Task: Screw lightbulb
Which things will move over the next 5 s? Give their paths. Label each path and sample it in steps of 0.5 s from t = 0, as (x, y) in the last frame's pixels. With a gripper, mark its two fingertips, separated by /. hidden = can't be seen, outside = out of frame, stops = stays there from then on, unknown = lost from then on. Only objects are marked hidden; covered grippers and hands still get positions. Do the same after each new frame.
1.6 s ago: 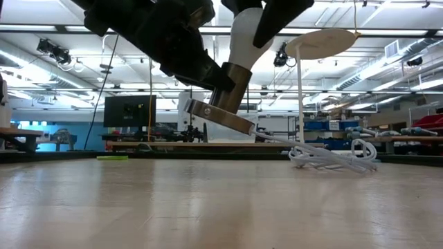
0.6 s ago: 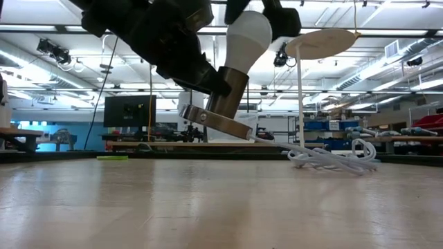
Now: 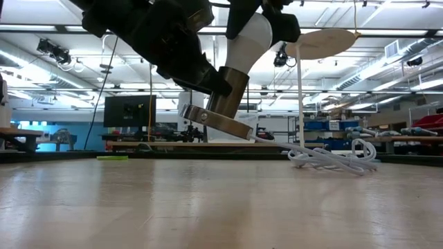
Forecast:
robot's right gripper: (231, 39)/(249, 61) (242, 44)/(246, 60) (260, 55)/(235, 54) (254, 44)/(232, 42) (242, 13)/(256, 45) (228, 36)/(250, 63) (235, 46)/(249, 65) (253, 53)/(234, 57) (249, 46)/(236, 50) (228, 12)/(249, 48) (227, 40)/(255, 67)

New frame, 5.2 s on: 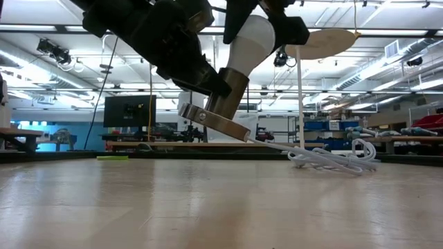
robot's right gripper: (228, 43)/(253, 66) (235, 42)/(247, 62) (249, 46)/(228, 49) (223, 13)/(231, 39) (231, 27)/(258, 56) (231, 43)/(258, 66) (241, 38)/(250, 57) (255, 46)/(233, 48) (233, 3)/(237, 28) (238, 30)/(261, 54) (230, 41)/(254, 64)

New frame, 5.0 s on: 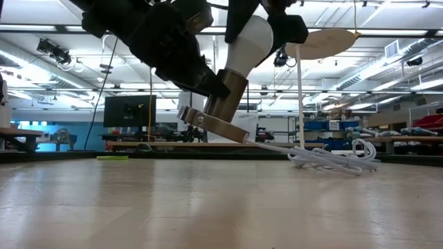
white light bulb: (247, 47) (247, 46) (250, 47) (245, 50) (329, 121) (360, 151) (356, 153) (358, 152) (346, 152) (309, 130) (226, 151)
metal lamp base with white cord: (220, 109) (220, 109) (221, 108) (219, 108) (220, 109) (220, 110) (219, 111) (221, 124) (221, 123) (226, 131) (228, 133)
robot's left gripper: (228, 97)/(226, 94) (228, 96)/(227, 93) (228, 95)/(227, 92) (228, 96)/(226, 92) (228, 95)/(227, 92) (227, 100)/(227, 98) (224, 99)/(223, 95) (225, 111)/(224, 108) (226, 111)/(225, 108) (230, 118)/(231, 116) (232, 120)/(233, 118)
robot's right gripper: (230, 41)/(254, 64) (228, 41)/(248, 63) (249, 45)/(237, 56) (252, 49)/(230, 44) (258, 48)/(243, 51) (295, 71)/(286, 76) (356, 95)/(355, 96) (380, 134)/(374, 133) (384, 167)/(370, 163) (345, 135)/(341, 135) (281, 115)/(281, 115)

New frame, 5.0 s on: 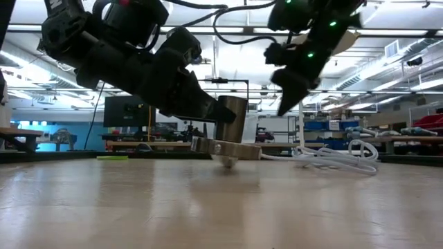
white light bulb: (226, 151) (175, 151) (159, 151) (193, 150) stops
metal lamp base with white cord: (228, 133) (237, 149) stops
robot's left gripper: (232, 120)/(233, 118) (237, 136)/(240, 135) (239, 136)/(242, 133) (231, 111)/(234, 106) (213, 83)/(211, 77) (163, 66)/(160, 64) (136, 59)/(136, 59) (124, 59)/(124, 58) (119, 58)/(119, 58) (126, 57)/(126, 57) (114, 63)/(114, 63)
robot's right gripper: (281, 115)/(281, 115) (263, 111)/(263, 111) (259, 108)/(260, 108) (257, 93)/(258, 93) (249, 67)/(249, 67) (277, 57)/(277, 58) (330, 53)/(329, 54) (353, 36)/(352, 36) (370, 17)/(369, 18) (367, 17)/(366, 17) (369, 10)/(369, 10)

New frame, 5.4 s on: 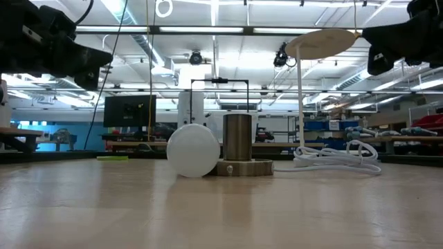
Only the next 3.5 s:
robot's right gripper: (361, 33)/(361, 33) (361, 41)/(359, 43) stops

